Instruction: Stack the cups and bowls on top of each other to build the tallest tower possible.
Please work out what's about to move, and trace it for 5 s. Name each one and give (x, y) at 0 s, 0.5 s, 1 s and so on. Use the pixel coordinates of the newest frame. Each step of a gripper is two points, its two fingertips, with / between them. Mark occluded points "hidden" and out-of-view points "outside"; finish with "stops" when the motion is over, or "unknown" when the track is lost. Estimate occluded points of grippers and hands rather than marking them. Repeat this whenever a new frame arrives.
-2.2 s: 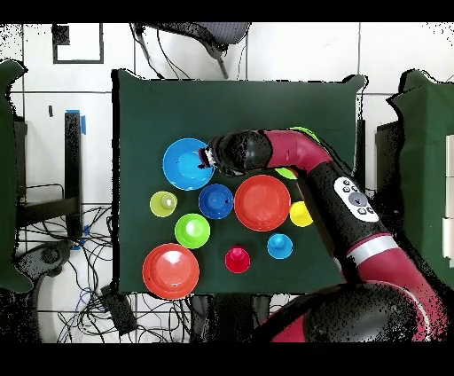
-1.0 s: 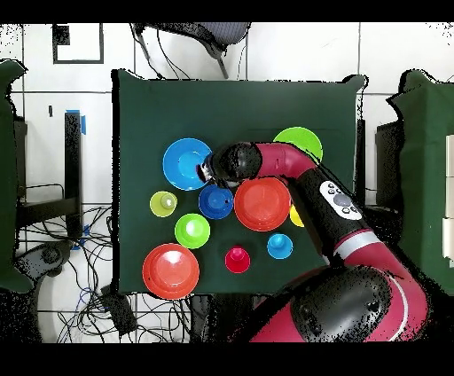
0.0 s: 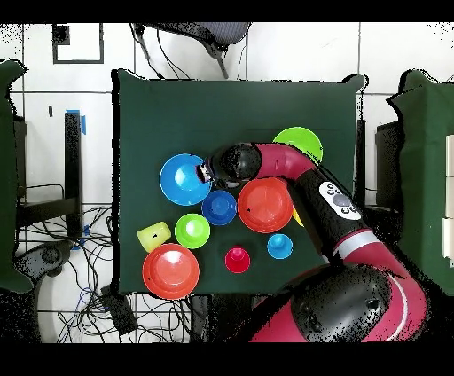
large light blue bowl: (186, 180) (187, 178) (194, 171) (207, 159) (207, 165) (200, 180) (206, 187) (216, 192) (219, 195) (212, 197) (208, 198)
gripper: (204, 169)/(204, 169) (205, 169)/(205, 169) (214, 159)/(214, 159) (231, 147)/(231, 147) (230, 157)/(230, 157) (221, 173)/(221, 173) (228, 177)/(228, 177) (237, 180)/(237, 180) (240, 183)/(240, 183) (232, 185)/(232, 185) (228, 186)/(228, 186)

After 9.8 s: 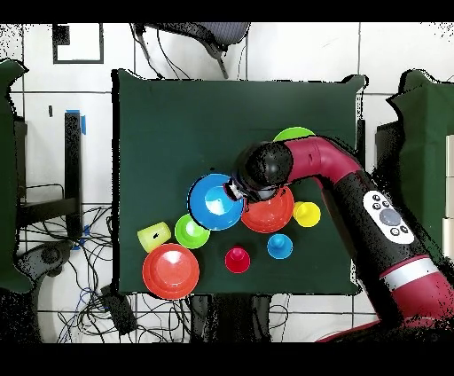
gripper: (236, 189)/(236, 189) (235, 190)/(235, 190) (236, 190)/(236, 190) (236, 190)/(237, 190) (231, 194)/(242, 186) (231, 194)/(242, 186) (231, 194)/(242, 186) (231, 194)/(242, 186) (238, 193)/(250, 186) (260, 199)/(271, 192) (268, 201)/(280, 194)

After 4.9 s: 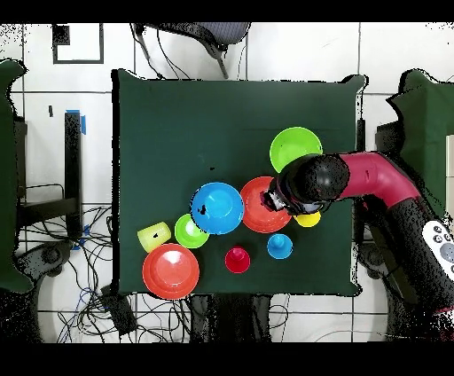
gripper: (266, 201)/(278, 194) (274, 197)/(285, 189) (276, 194)/(288, 186) (278, 193)/(289, 185) (277, 187)/(288, 178) (278, 185)/(290, 176) (266, 182)/(277, 174) (235, 170)/(246, 161) (229, 165)/(240, 156) (233, 166)/(242, 155) (232, 178)/(239, 166)

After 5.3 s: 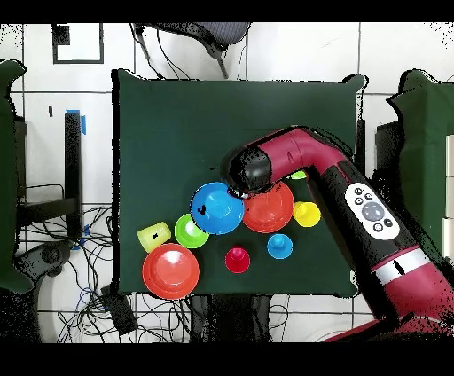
gripper: (238, 189)/(243, 176) (251, 189)/(253, 175) (257, 186)/(259, 172) (253, 176)/(254, 162) (252, 176)/(253, 162) (261, 186)/(262, 173) (262, 194)/(263, 181) (255, 185)/(254, 172) (249, 181)/(248, 168) (255, 185)/(255, 173) (261, 190)/(261, 177)

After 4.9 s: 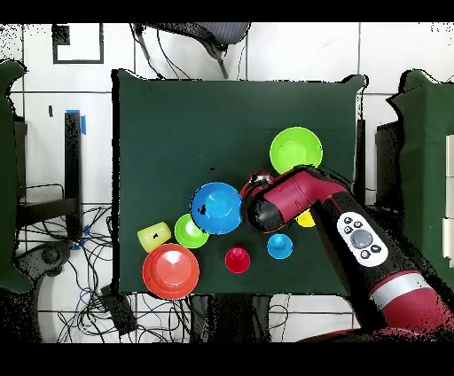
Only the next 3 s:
gripper: (260, 189)/(260, 176) (260, 190)/(259, 177) (256, 188)/(255, 176) (253, 190)/(252, 177) (254, 192)/(253, 180) (248, 198)/(247, 186) (248, 199)/(248, 187)

